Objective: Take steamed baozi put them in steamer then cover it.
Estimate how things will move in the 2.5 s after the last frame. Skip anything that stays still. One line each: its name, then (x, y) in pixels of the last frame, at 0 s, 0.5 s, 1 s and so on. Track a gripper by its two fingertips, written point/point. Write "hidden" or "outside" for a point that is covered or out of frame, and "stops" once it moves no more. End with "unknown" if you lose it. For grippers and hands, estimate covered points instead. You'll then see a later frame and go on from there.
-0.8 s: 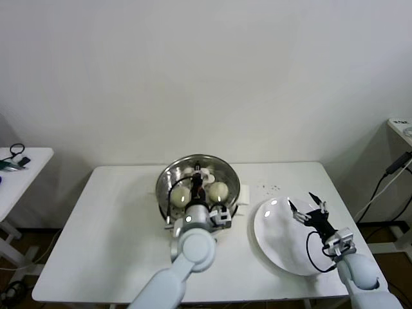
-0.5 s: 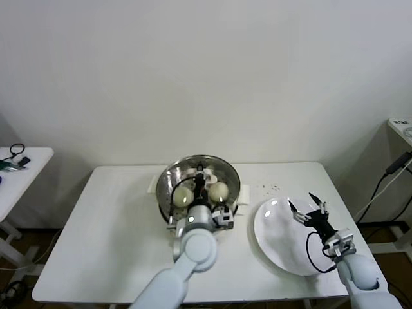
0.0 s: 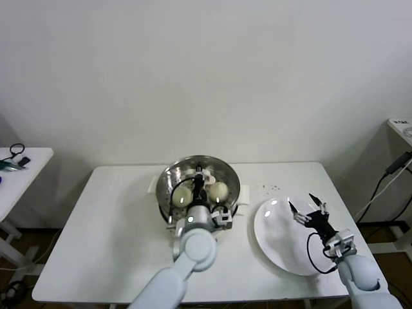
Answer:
robot's left gripper: (198, 162)/(198, 164) (199, 163)/(199, 165) (199, 157)/(200, 169) (189, 157)/(192, 177) (166, 162)/(174, 182) (103, 188)/(128, 201)

